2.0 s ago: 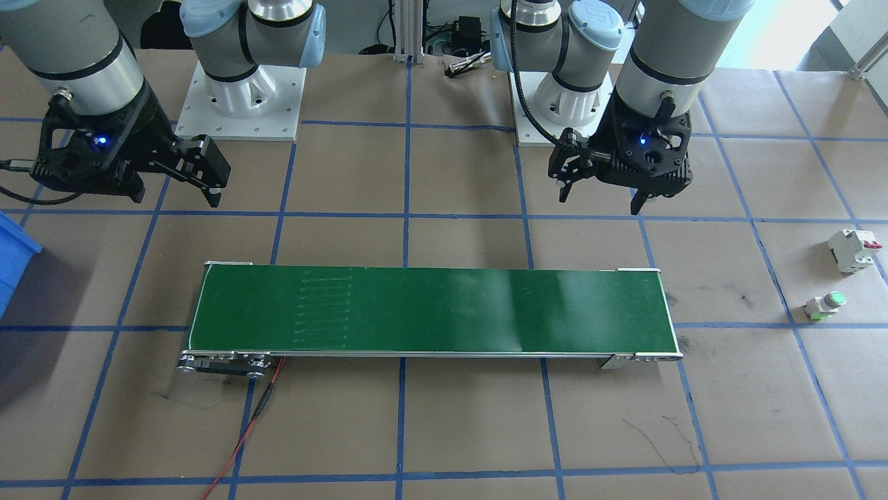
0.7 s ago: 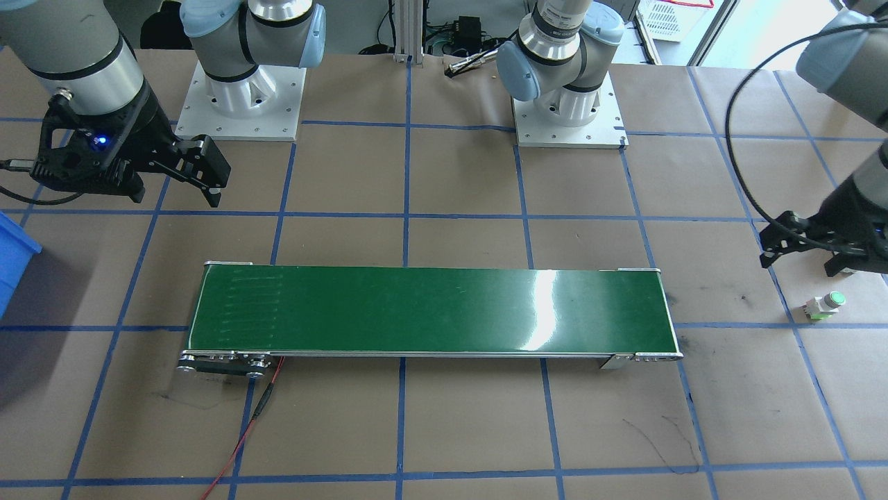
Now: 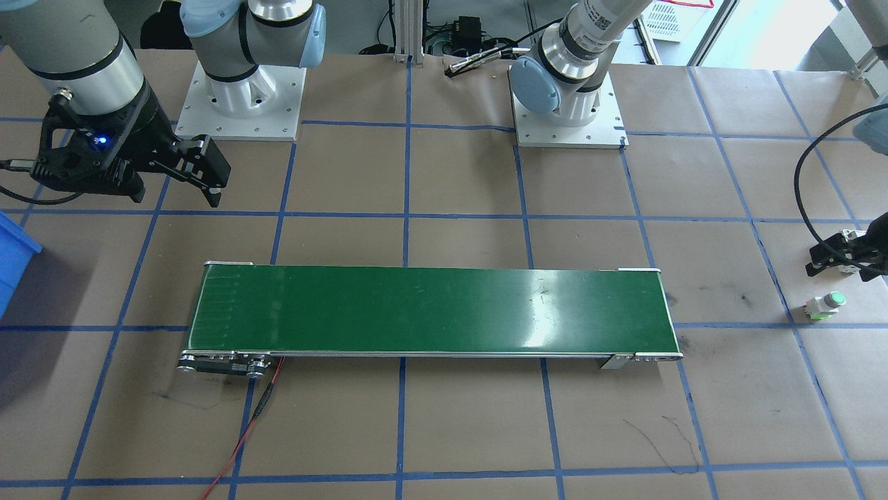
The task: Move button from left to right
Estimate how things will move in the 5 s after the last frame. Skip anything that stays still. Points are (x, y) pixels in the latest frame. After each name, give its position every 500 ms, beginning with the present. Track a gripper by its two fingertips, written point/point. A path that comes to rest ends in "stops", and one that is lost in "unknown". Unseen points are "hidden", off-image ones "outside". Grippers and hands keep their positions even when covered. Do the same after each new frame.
green push button with white body: (824, 306) (824, 306) (823, 305) (821, 305) (816, 304) (802, 302) (743, 307) (675, 313) (660, 313) (651, 312) (634, 313)
right gripper: (810, 274)/(866, 279) (806, 289)/(857, 294) (805, 298)/(849, 301) (806, 304)/(841, 305) (801, 307)/(831, 308) (785, 303)/(818, 305) (728, 309)/(760, 309) (661, 317)/(692, 316) (648, 316)/(677, 317) (640, 314)/(671, 318) (621, 309)/(661, 315)

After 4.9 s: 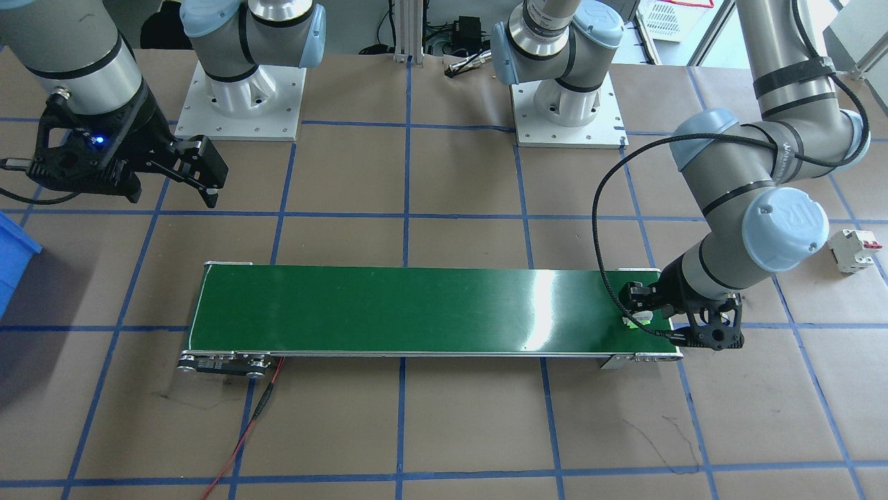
green push button with white body: (638, 312) (603, 313) (568, 313) (533, 314) (500, 313) (468, 313) (434, 312) (399, 312) (376, 312) (342, 312) (300, 314)
left gripper: (211, 207)/(135, 201) (209, 209)/(131, 204) (206, 212)/(128, 206) (204, 215)/(125, 210) (217, 245)/(142, 246) (229, 276)/(159, 283) (240, 295)/(171, 302) (250, 307)/(179, 307) (267, 315)/(201, 310) (295, 322)/(242, 316) (318, 327)/(281, 323)
right gripper: (624, 311)/(663, 318) (595, 291)/(644, 298) (566, 272)/(625, 278) (538, 253)/(606, 258) (540, 254)/(607, 260) stops

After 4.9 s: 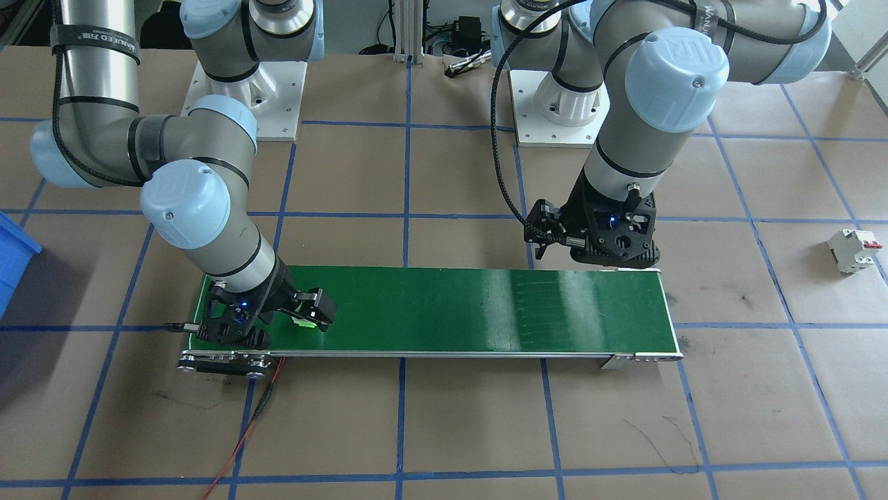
green push button with white body: (305, 314) (264, 315) (223, 315) hidden hidden hidden hidden hidden hidden hidden hidden
left gripper: (323, 328)/(286, 324) (280, 323)/(246, 321) (239, 318)/(208, 319) outside outside outside outside outside outside outside outside

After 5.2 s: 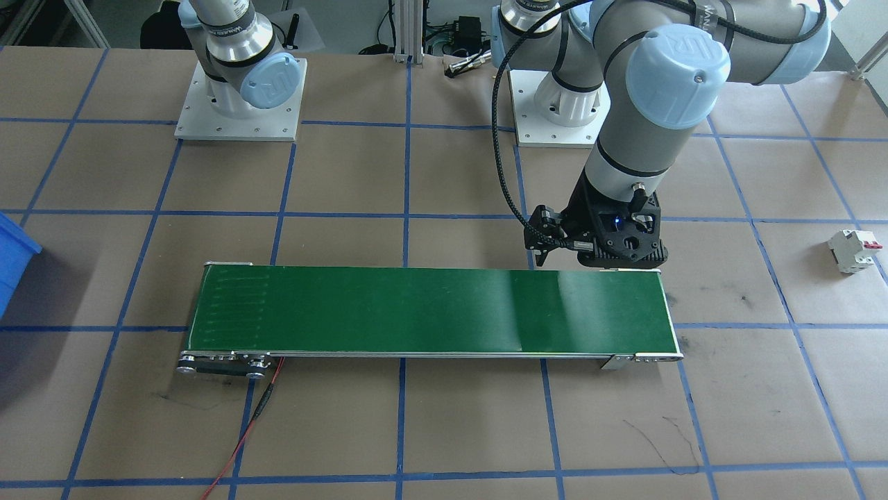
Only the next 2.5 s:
left gripper: outside (28, 160)/(1, 167) (112, 164)/(52, 171) (174, 166)/(91, 173) (179, 166)/(97, 173) (183, 165)/(101, 172)
right gripper: (538, 265)/(606, 268) (540, 259)/(608, 259) (545, 230)/(614, 231) (548, 205)/(619, 207) (550, 190)/(621, 192) (551, 179)/(622, 182)

